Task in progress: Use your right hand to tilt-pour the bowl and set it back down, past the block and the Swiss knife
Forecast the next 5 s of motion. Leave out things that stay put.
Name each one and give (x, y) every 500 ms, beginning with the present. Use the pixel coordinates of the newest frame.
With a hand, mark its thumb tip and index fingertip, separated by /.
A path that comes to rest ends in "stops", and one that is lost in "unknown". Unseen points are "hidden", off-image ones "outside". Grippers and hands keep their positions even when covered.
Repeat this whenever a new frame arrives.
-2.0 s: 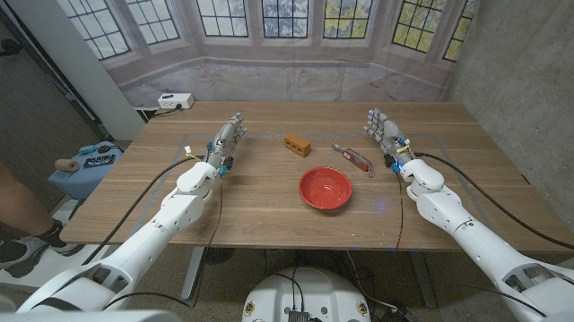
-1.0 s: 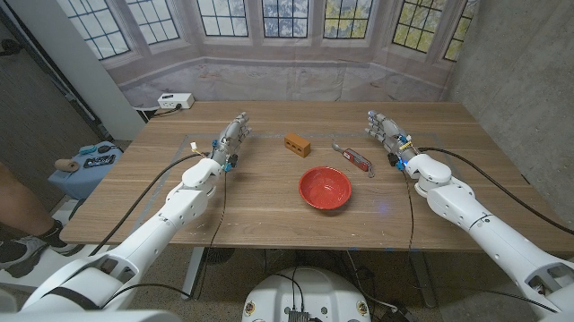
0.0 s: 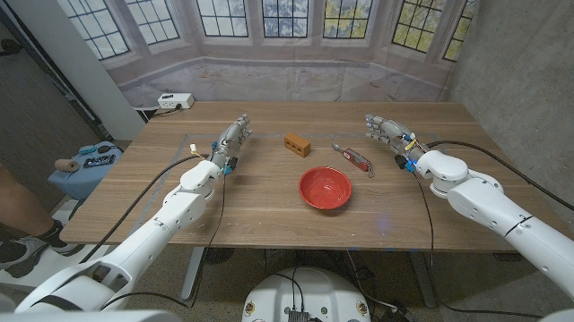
right hand: (367, 134)/(368, 116) (366, 137)/(363, 118) (364, 140)/(358, 124) (362, 144)/(352, 131) (361, 148)/(348, 140) (357, 154)/(344, 148) (353, 159)/(340, 155) (350, 162)/(335, 160) (347, 165)/(334, 165) (344, 169)/(332, 169) (332, 173)/(335, 170)

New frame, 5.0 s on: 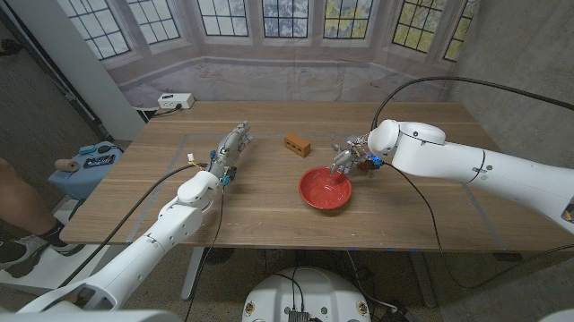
right hand: (332, 173)/(335, 170) (329, 176)/(335, 172) (329, 179)/(335, 173) (329, 181)/(335, 173) (329, 181)/(335, 172) (329, 179)/(334, 170) (329, 178)/(334, 168) (328, 176)/(334, 166) (328, 174)/(333, 164) (327, 171)/(332, 160) (327, 166)/(332, 156)

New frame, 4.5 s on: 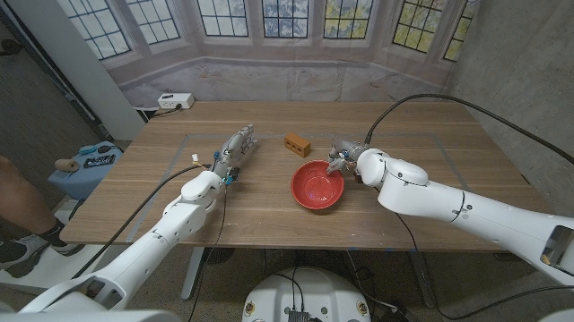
red bowl: (317, 184) (317, 180) (317, 176) (316, 170) (316, 165) (315, 160) (314, 155) (314, 150) (312, 146) (310, 144) (309, 141)
right hand: (327, 171)/(332, 160) (327, 166)/(332, 156) (327, 162)/(332, 151) (328, 155)/(332, 145) (327, 150)/(330, 140) (326, 146)/(330, 135) (326, 141)/(329, 131) (325, 136)/(329, 126) (324, 133)/(327, 123) (323, 131)/(325, 121) (321, 128)/(323, 118)

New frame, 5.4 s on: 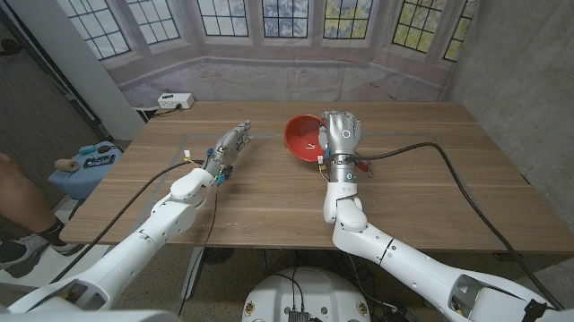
red bowl: (309, 138) (310, 137) (310, 137) (311, 137) (311, 137) (311, 139) (309, 142) (310, 146) (310, 153) (310, 159) (310, 168)
right hand: (321, 126)/(323, 116) (323, 125)/(324, 115) (323, 125)/(325, 115) (324, 126)/(326, 116) (325, 127)/(327, 117) (326, 129)/(329, 118) (325, 131)/(329, 121) (325, 135)/(329, 126) (325, 142)/(331, 133) (324, 149)/(330, 140) (323, 159)/(330, 148)

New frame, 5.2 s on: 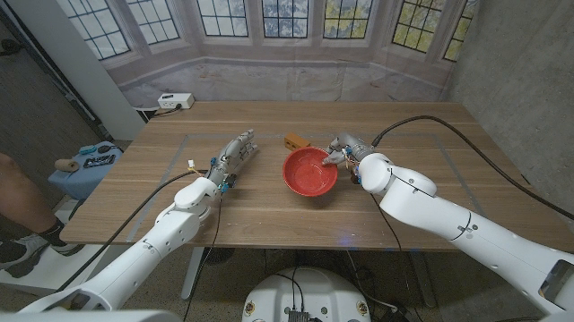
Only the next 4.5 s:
red bowl: (310, 172) (310, 177) (311, 181) stops
right hand: (323, 163)/(330, 151) (323, 169)/(331, 158) (324, 173)/(332, 161) (324, 175)/(332, 163) (324, 178)/(331, 165) (324, 179)/(330, 166) (322, 179)/(328, 166) (319, 178)/(326, 166) (317, 175)/(322, 165) (316, 171)/(318, 164)

